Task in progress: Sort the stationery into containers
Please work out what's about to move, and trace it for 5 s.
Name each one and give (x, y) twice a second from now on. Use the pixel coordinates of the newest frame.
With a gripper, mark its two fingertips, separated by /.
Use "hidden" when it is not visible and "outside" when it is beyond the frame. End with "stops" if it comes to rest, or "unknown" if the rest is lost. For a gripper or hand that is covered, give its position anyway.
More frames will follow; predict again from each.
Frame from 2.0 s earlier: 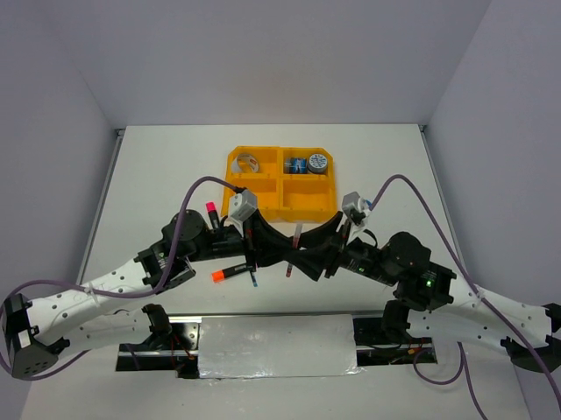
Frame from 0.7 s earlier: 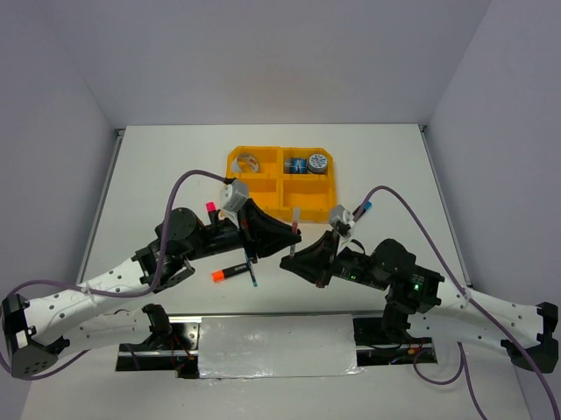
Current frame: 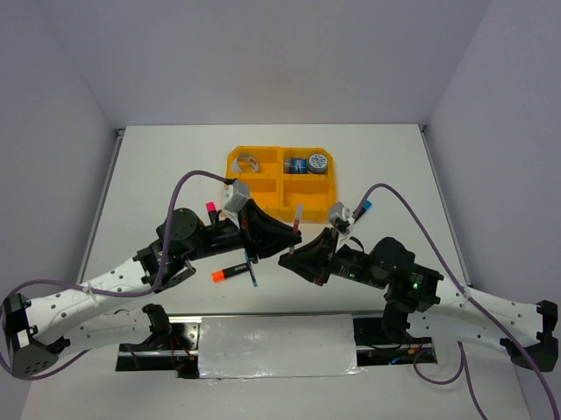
red pen with clear cap: (295, 232) (296, 248) (297, 259) (297, 254) (298, 251) (298, 250) (298, 241) (307, 205) (316, 178) hidden hidden
robot's left gripper: (300, 233)/(301, 238) (300, 243)/(301, 247) (302, 258)/(303, 263) (302, 251)/(303, 256) (303, 250)/(304, 255) (303, 250)/(304, 255) (294, 232)/(307, 260) (221, 211)/(251, 218) (189, 233)/(220, 241) (180, 240)/(209, 250) (181, 240)/(210, 250)
robot's right gripper: (277, 259)/(278, 257) (289, 260)/(298, 236) (293, 231)/(302, 219) (294, 237)/(300, 228) (295, 235)/(297, 232) (295, 235)/(297, 231) (292, 230)/(295, 227) (299, 185)/(303, 182) (299, 168)/(302, 165) (294, 178)/(296, 175) (298, 193)/(300, 189)

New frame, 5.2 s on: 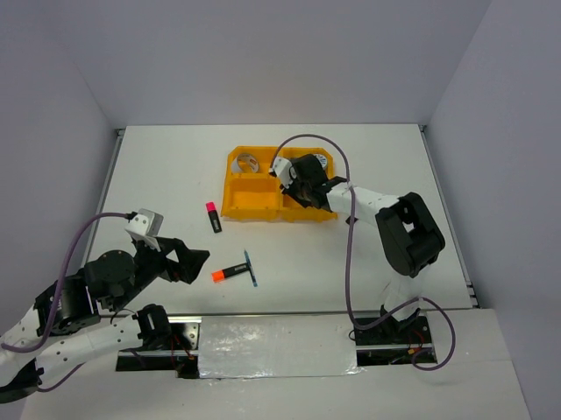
thin blue pen: (251, 269) (251, 269) (251, 269) (251, 269) (251, 269) (251, 269) (251, 269) (253, 267) hidden (249, 247) (234, 247)
robot's left gripper: (181, 240)/(210, 250) (180, 240)/(209, 250) (193, 243)/(225, 248) (224, 264)/(255, 258) (236, 281)/(261, 273) (246, 273)/(264, 266) (248, 273)/(258, 269) (254, 271)/(257, 270) (266, 268)/(270, 268) (230, 251)/(235, 252) (220, 256)/(224, 257)
robot's right gripper: (298, 197)/(301, 193) (294, 194)/(304, 181) (311, 172)/(339, 163) (334, 225)/(360, 224) (335, 223)/(362, 223) (335, 222)/(361, 222) (334, 222)/(360, 221) (332, 223)/(358, 223) (334, 229)/(360, 229) (339, 239)/(366, 241) (350, 247)/(365, 248)

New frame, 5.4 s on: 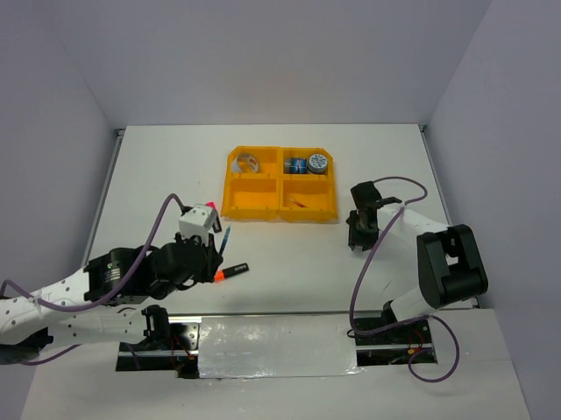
thin blue pen: (223, 246) (229, 244) (258, 257) (286, 262) (302, 260) (303, 261) (302, 261) (301, 257) (300, 256) (298, 253) (298, 251)
clear pen cap: (359, 249) (355, 252) (344, 233) (330, 221) (317, 218) (319, 215) (318, 217) (314, 223) (312, 225) (309, 227) (307, 226)
robot's left gripper: (218, 256)/(222, 257) (225, 253)/(229, 254) (254, 262)/(258, 264) (283, 268)/(286, 270) (299, 263)/(301, 266) (299, 266)/(301, 268) (297, 263)/(300, 266) (297, 262)/(299, 264) (296, 261)/(299, 263) (294, 258)/(296, 260) (294, 256)/(297, 258)
robot's right gripper: (352, 248)/(363, 249) (354, 250)/(355, 250) (343, 227)/(344, 227) (330, 212)/(331, 212) (316, 215)/(317, 214) (320, 207)/(321, 207) (320, 212)/(320, 212) (315, 219)/(315, 219) (312, 220)/(313, 219) (309, 222)/(310, 221) (306, 222)/(307, 221)

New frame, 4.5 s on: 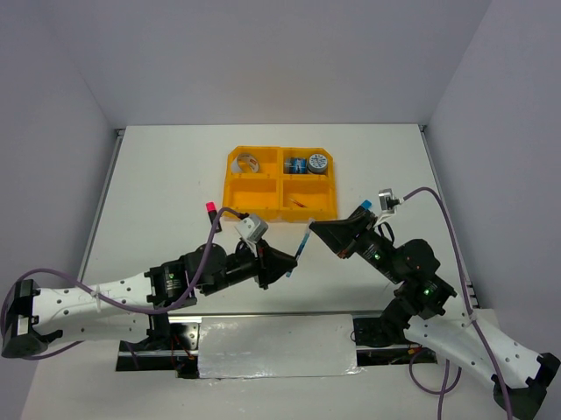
thin blue pen: (298, 253) (298, 251) (294, 247) (292, 246) (294, 239) (295, 237) (295, 238) (295, 242) (293, 246) (267, 229) (225, 220)
clear pen cap: (309, 227) (307, 226) (303, 223) (299, 222) (300, 216) (300, 215) (300, 216) (304, 217) hidden (294, 237) (293, 237)
robot's left gripper: (294, 258)/(297, 261) (294, 256)/(297, 259) (291, 252)/(293, 255) (288, 251)/(290, 254) (290, 245)/(293, 248) (291, 244)/(294, 247) (294, 247)/(297, 250) (299, 247)/(305, 256) (300, 249)/(303, 253) (274, 234)/(277, 236) (224, 227)/(228, 227)
robot's right gripper: (310, 222)/(310, 221) (306, 222)/(307, 221) (302, 220)/(303, 219) (299, 220)/(299, 219) (294, 234)/(296, 231) (291, 240)/(295, 236) (293, 236)/(294, 235) (291, 240)/(292, 238) (292, 241)/(293, 238) (312, 233)/(321, 221) (293, 211)/(324, 211)

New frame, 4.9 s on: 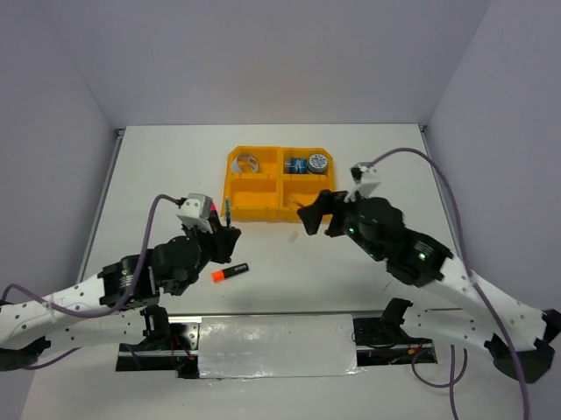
thin blue pen: (228, 219) (212, 227) (202, 232) (201, 231) (201, 231) (216, 242) (243, 257) (258, 261) (260, 258) stops
clear pen cap: (293, 237) (293, 237) (293, 237) hidden hidden (280, 242) (283, 230) (279, 222) (268, 223) (264, 222) (261, 225)
robot's left gripper: (235, 228)/(239, 229) (217, 241)/(221, 243) (210, 243)/(214, 244) (211, 244)/(215, 245) (209, 243)/(213, 245) (219, 247)/(223, 249) (254, 270)/(257, 273) (271, 271)/(272, 273) stops
robot's right gripper: (298, 208)/(326, 205) (296, 215)/(321, 222) (288, 222)/(307, 227) (292, 235)/(300, 237) (295, 237)/(299, 237) (284, 239)/(287, 239) (283, 229)/(286, 227) (278, 220)/(281, 219) (264, 224)/(267, 222) (261, 223)/(264, 221) (258, 225)/(261, 223)

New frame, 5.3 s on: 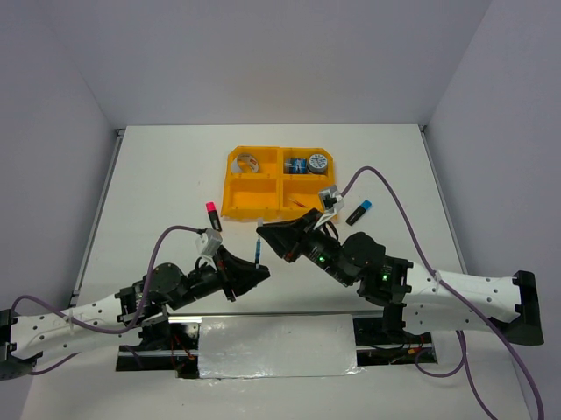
thin blue pen: (258, 255) (257, 255) (256, 255) (257, 255) (259, 255) (258, 252) (256, 250) (254, 248) (252, 246) (248, 245) (245, 245)
robot's left gripper: (268, 269)/(269, 271) (267, 268)/(269, 271) (266, 267)/(268, 270) (268, 267)/(270, 270) (269, 267)/(270, 270) (268, 265)/(270, 268) (266, 264)/(268, 267) (265, 260)/(267, 262) (260, 257)/(263, 260) (255, 253)/(257, 256) (250, 252)/(253, 255)

